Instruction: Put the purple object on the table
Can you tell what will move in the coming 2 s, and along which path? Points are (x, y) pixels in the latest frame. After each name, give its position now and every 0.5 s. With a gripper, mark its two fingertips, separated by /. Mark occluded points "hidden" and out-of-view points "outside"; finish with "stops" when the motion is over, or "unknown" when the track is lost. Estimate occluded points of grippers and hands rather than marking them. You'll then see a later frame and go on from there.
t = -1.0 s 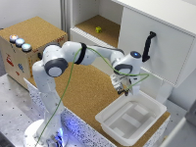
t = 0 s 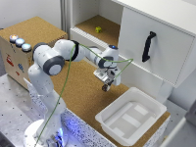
small dark purple round object: (106, 88) (107, 91) (109, 94) stops
gripper: (109, 85)/(106, 83) (110, 90)/(107, 88) (114, 91)/(109, 89) (116, 92)/(107, 88) (117, 92)/(108, 87)

